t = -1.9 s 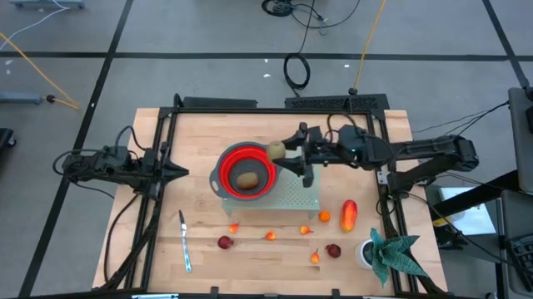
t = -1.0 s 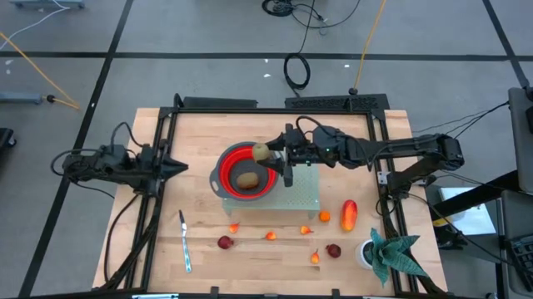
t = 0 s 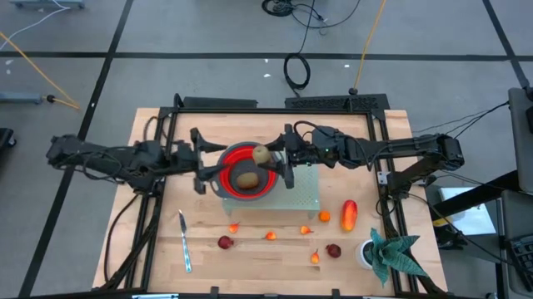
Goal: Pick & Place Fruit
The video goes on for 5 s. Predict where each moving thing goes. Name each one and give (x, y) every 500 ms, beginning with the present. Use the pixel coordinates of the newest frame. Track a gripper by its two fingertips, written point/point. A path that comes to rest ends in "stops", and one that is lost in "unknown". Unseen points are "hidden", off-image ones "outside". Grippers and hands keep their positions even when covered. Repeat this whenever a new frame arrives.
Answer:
brown kiwi: (261, 155) (262, 166) (263, 167) (263, 168) (264, 170) (265, 172) (266, 173) (266, 173) (263, 170) (252, 162) (241, 155)
robot's left gripper: (228, 147)/(230, 163) (251, 148)/(254, 168) (254, 153)/(256, 174) (256, 162)/(255, 183) (262, 163)/(259, 183) (269, 161)/(263, 180) (272, 165)/(265, 182) (270, 167)/(265, 180) (267, 164)/(261, 176) (250, 149)/(247, 162) (242, 147)/(240, 161)
robot's right gripper: (258, 164)/(259, 150) (260, 174)/(259, 160) (262, 177)/(259, 164) (262, 178)/(260, 165) (263, 180)/(261, 167) (265, 182)/(263, 169) (265, 183)/(263, 171) (265, 183)/(263, 170) (265, 183)/(264, 169) (266, 177)/(265, 163) (269, 174)/(267, 162)

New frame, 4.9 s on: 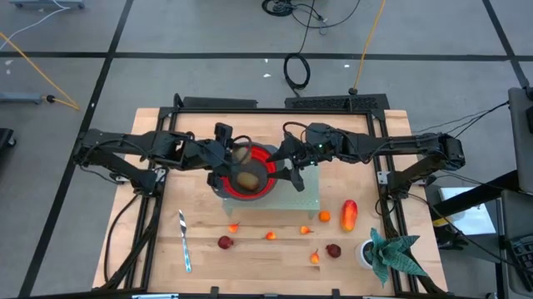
brown kiwi: (242, 155) (241, 155) (241, 155) (244, 157) (245, 159) (247, 160) (247, 163) (252, 164) (251, 164) (250, 165) (246, 166)
robot's left gripper: (242, 147)/(240, 160) (240, 148)/(239, 161) (241, 147)/(240, 161) (244, 147)/(243, 160) (244, 149)/(244, 162) (247, 152)/(248, 165) (248, 154)/(251, 166) (251, 156)/(254, 168) (251, 156)/(254, 167) (250, 154)/(254, 169) (245, 146)/(249, 162)
robot's right gripper: (267, 176)/(266, 162) (281, 166)/(281, 164) (309, 155)/(309, 155) (325, 158)/(325, 158) (328, 161)/(328, 161) stops

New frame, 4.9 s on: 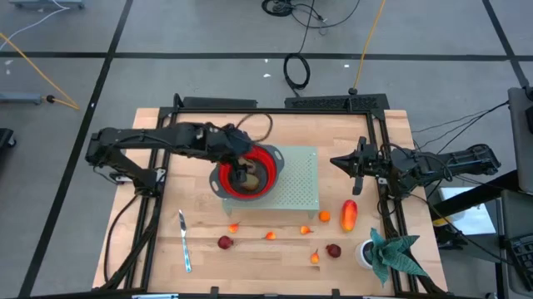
robot's left gripper: (248, 149)/(252, 165) (228, 142)/(231, 152) (218, 151)/(218, 151) (205, 155)/(205, 155) (195, 157)/(195, 158) (190, 160)/(190, 160) (195, 164)/(195, 164) stops
robot's right gripper: (330, 160)/(330, 160) (329, 161)/(329, 161) (325, 168)/(325, 168) (322, 177)/(322, 177) (323, 179)/(323, 179) (337, 189)/(337, 189) (355, 202)/(355, 202) (354, 206)/(352, 203) (363, 215)/(352, 205) (360, 213)/(347, 204) (358, 213)/(347, 204)

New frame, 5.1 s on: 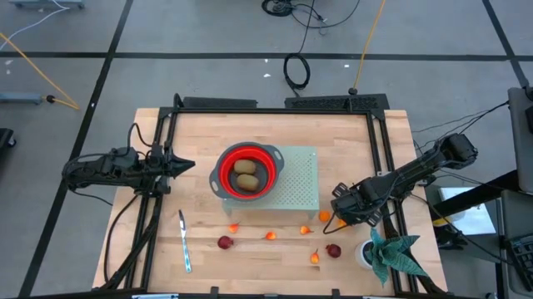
red-yellow mango: (346, 213) (347, 210) hidden (354, 230) (329, 238) (310, 235) (302, 225) (296, 214) (292, 189) (290, 156) (306, 137)
robot's right gripper: (358, 213)/(347, 204) (356, 207)/(348, 198) (380, 196)/(374, 184) (372, 230)/(368, 218) (337, 249)/(331, 238) (314, 249)/(307, 239) (303, 240)/(292, 229) (301, 232)/(289, 220) (280, 194)/(280, 178) (286, 159)/(294, 145) (310, 136)/(318, 127)

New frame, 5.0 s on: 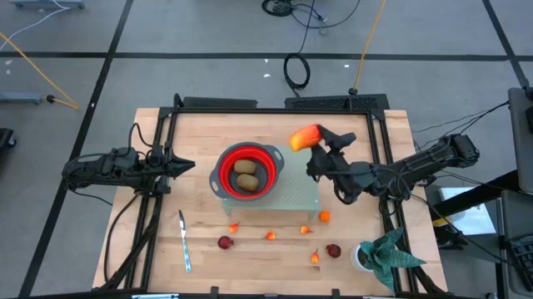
red-yellow mango: (306, 137) (310, 132) (301, 138) (287, 139) (273, 140) (257, 151) (254, 157) (254, 162) (254, 166) stops
robot's left gripper: (195, 164)/(195, 165) (195, 164)/(195, 165) (195, 164)/(195, 165) (195, 164)/(195, 165) (195, 164)/(195, 165) (195, 164)/(195, 165) (195, 164)/(195, 165) (195, 164)/(195, 165) (188, 149)/(188, 150) (210, 143)/(208, 155) (240, 150)/(238, 169)
robot's right gripper: (310, 136)/(318, 127) (309, 133)/(321, 124) (290, 145)/(299, 133) (277, 153)/(281, 142) (267, 151)/(273, 142) (252, 165)/(258, 158) (252, 175)/(257, 167) stops

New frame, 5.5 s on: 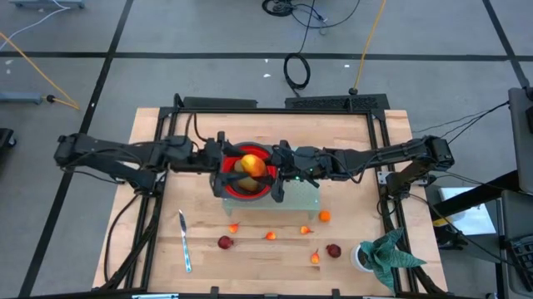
red-yellow mango: (254, 166) (254, 168) (250, 167) (239, 161) (244, 162) (254, 162) (255, 164) (257, 166) (260, 171) stops
robot's left gripper: (251, 155)/(251, 174) (257, 159)/(256, 177) (254, 162)/(253, 175) (240, 151)/(240, 164) (247, 155)/(249, 166) (257, 153)/(263, 161) (252, 158)/(261, 160) (255, 160)/(264, 159) (257, 162)/(266, 162) (255, 163)/(269, 163) (251, 158)/(263, 158)
robot's right gripper: (253, 176)/(256, 164) (253, 177)/(256, 164) (253, 179)/(257, 162) (265, 187)/(268, 166) (291, 186)/(291, 174) (301, 186)/(300, 185) (302, 189)/(302, 189) stops

